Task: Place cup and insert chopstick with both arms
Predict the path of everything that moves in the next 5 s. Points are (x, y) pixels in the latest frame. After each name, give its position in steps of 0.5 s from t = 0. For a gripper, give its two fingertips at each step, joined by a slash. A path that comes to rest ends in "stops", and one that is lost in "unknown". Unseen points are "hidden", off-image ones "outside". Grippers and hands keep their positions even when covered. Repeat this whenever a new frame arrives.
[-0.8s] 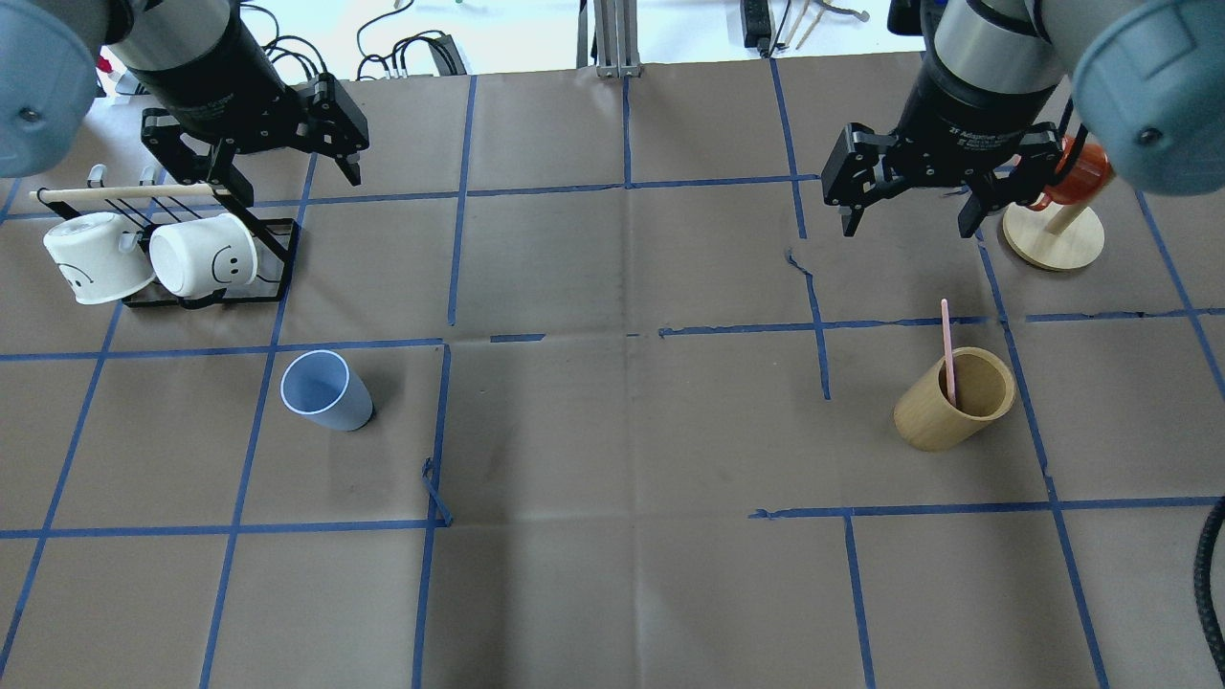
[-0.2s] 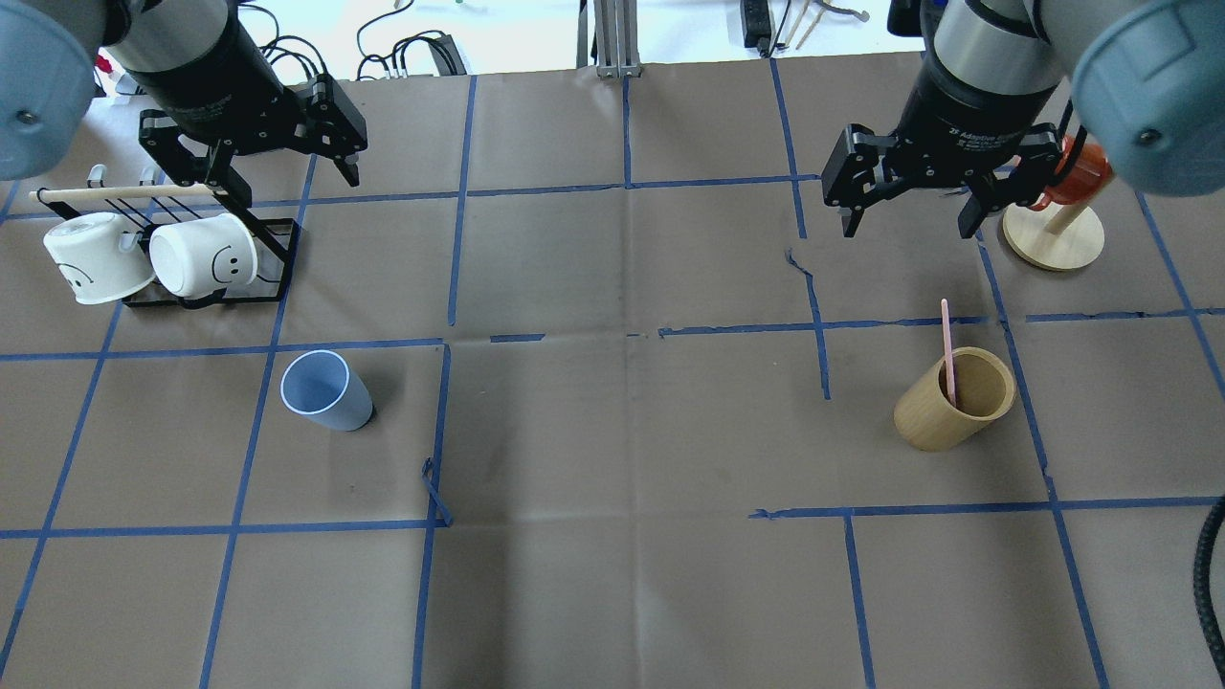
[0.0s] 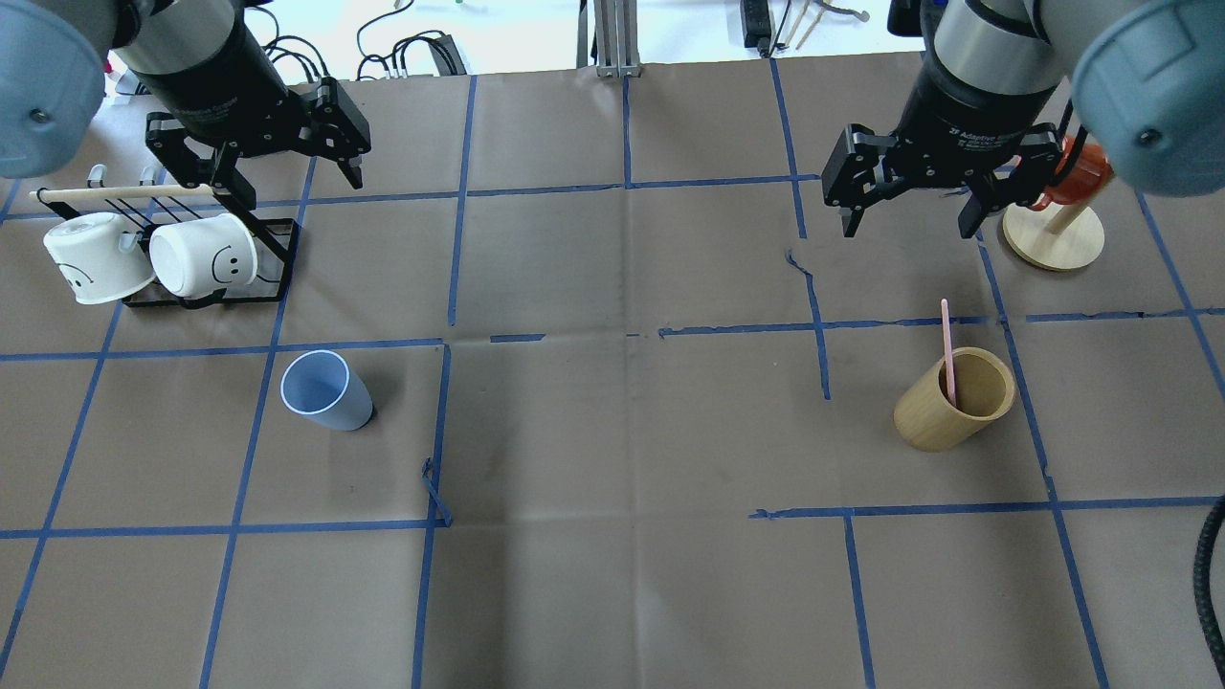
light blue cup: (327, 390) (327, 390) (327, 390) (327, 390) (327, 390) (327, 390) (327, 390) (333, 387) (358, 356) (414, 311) (541, 299)
robot's left gripper: (251, 201)/(348, 179) (252, 201)/(349, 178) (257, 204)/(353, 183) (259, 210)/(355, 189) (284, 292)/(371, 278) (316, 345)/(394, 336) (324, 373)/(387, 367) (341, 376)/(374, 372) (357, 338)/(360, 337) (450, 276)/(453, 275) (588, 258)/(591, 257)
robot's right gripper: (853, 228)/(959, 230) (853, 229)/(959, 231) (852, 229)/(958, 231) (856, 229)/(962, 230) (922, 236)/(1022, 225) (935, 291)/(1022, 274) (908, 322)/(987, 298) (904, 323)/(966, 303) (918, 323)/(955, 311) (934, 315)/(941, 313) (947, 286)/(953, 284)

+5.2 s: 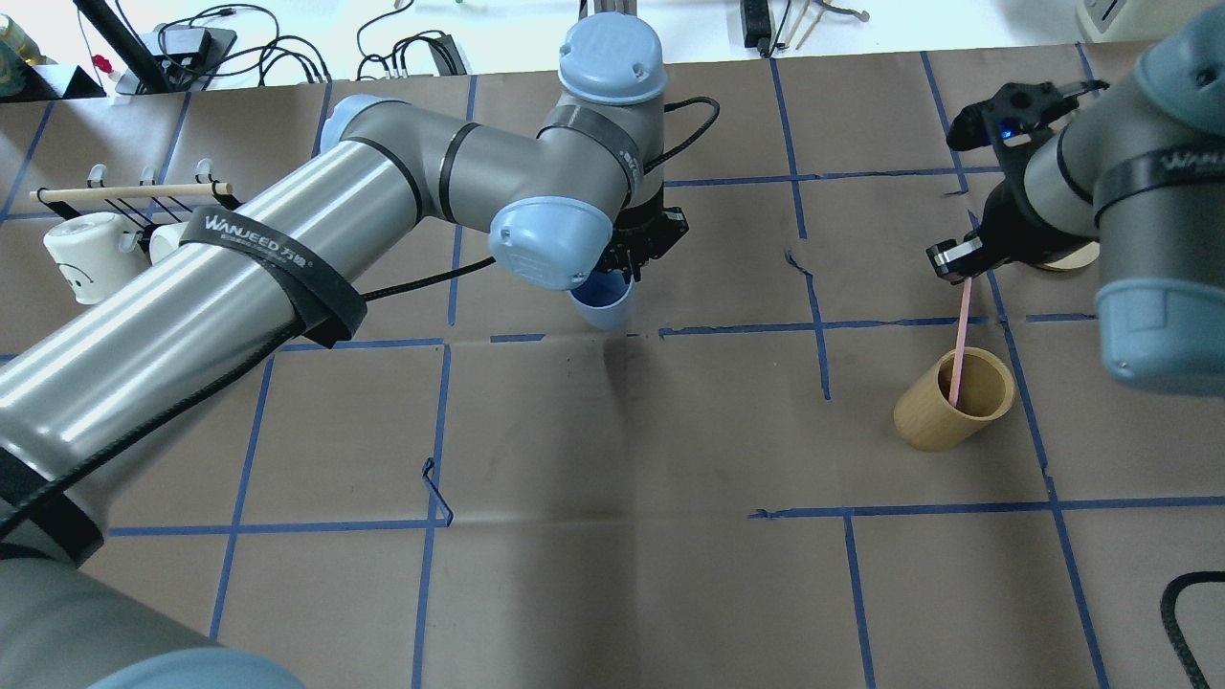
light blue cup: (603, 293) (629, 306) stops
pink chopstick: (961, 344) (967, 273) (919, 250) (874, 230) (756, 191) (663, 182) (627, 204) (631, 235) (634, 244) (634, 255) (634, 256)
robot's left gripper: (620, 267)/(623, 266) (615, 281)/(640, 273) (554, 224)/(629, 203) (421, 192)/(505, 173) (308, 194)/(401, 176) (266, 211)/(364, 196) (272, 217)/(369, 205) stops
robot's right gripper: (966, 251)/(972, 249) (970, 178)/(977, 177) (921, 145)/(929, 145) (900, 137)/(908, 137) (768, 95)/(775, 96) (650, 96)/(657, 97) (633, 134)/(639, 135) (639, 163)/(645, 164) (630, 161)/(664, 164) (684, 123)/(772, 125) (827, 192)/(927, 187)

